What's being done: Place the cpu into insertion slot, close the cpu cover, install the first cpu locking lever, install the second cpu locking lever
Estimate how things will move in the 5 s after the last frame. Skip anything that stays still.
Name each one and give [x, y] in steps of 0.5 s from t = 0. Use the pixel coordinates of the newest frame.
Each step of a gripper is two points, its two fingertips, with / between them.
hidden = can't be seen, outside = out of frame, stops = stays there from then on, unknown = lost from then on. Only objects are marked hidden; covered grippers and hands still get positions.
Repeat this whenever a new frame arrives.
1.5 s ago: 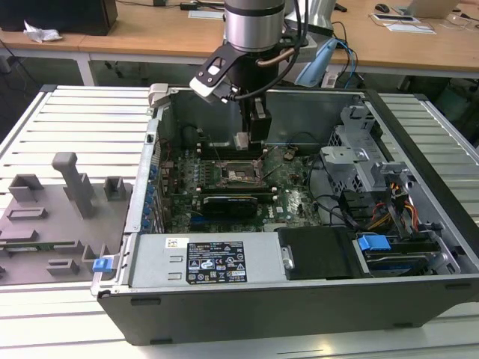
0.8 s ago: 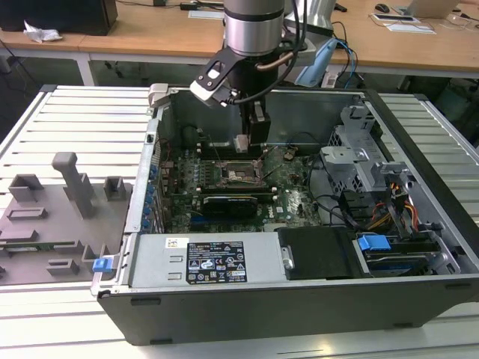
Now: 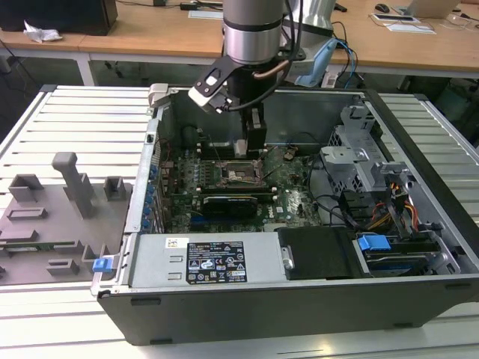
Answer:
silver CPU chip: [247, 149] [247, 150] [246, 152] [246, 153] [246, 153] [246, 154] [246, 154] [245, 157] [244, 160] stops
gripper: [252, 159]/[248, 142] [251, 160]/[248, 144] [251, 162]/[248, 145] [251, 162]/[248, 146] [251, 163]/[248, 146] [250, 163]/[249, 147] [250, 164]/[248, 148] [250, 165]/[248, 148] [249, 170]/[246, 154] stops

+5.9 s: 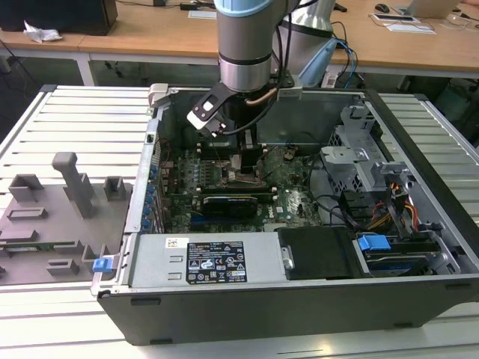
gripper: [246, 173]/[243, 157] [245, 176]/[243, 160] [244, 179]/[242, 163] [244, 180]/[242, 164] [243, 180]/[241, 164] [243, 180]/[241, 165] stops

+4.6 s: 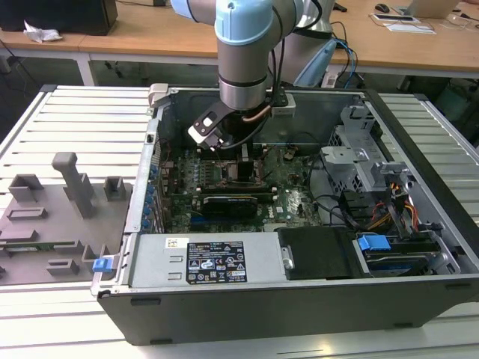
gripper: [243, 182]/[241, 167] [243, 183]/[241, 165] [243, 183]/[241, 165] [243, 182]/[241, 164] [243, 181]/[241, 163] [243, 178]/[241, 160] [243, 173]/[242, 167] [242, 169]/[242, 169] stops

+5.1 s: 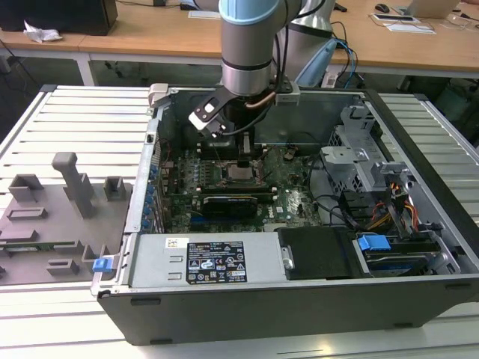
gripper: [243, 167]/[243, 167] [243, 165]/[243, 165] [244, 164]/[243, 164] [244, 160]/[244, 159] [244, 158]/[244, 158] [246, 159]/[246, 159] [246, 156]/[246, 156] [250, 156]/[250, 156] [254, 155]/[254, 155] [255, 150]/[255, 150] [255, 145]/[255, 145]

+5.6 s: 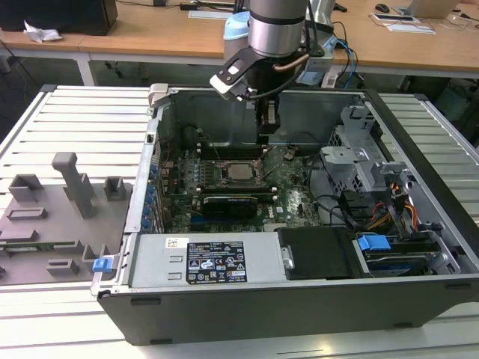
gripper: [262, 144]/[262, 143] [263, 144]/[263, 144] [263, 145]/[263, 144] [263, 145]/[263, 145] [265, 146]/[265, 146] [265, 147]/[265, 147] [266, 147]/[266, 147] [268, 148]/[268, 147] [270, 148]/[270, 148] [272, 148]/[272, 148] [275, 149]/[274, 149]

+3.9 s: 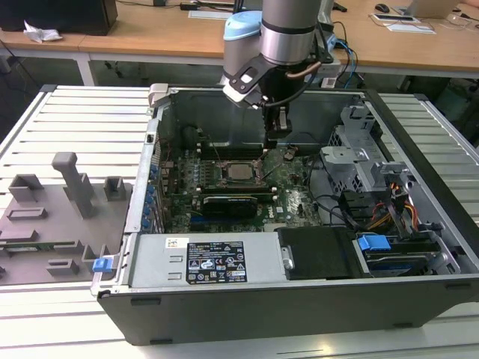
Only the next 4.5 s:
gripper: [270, 148]/[270, 148] [272, 148]/[272, 148] [274, 149]/[274, 149] [276, 149]/[276, 149] [279, 149]/[279, 149] [286, 150]/[286, 150] [289, 153]/[289, 153] [290, 157]/[289, 157] [285, 157]/[285, 157] [283, 157]/[283, 157]

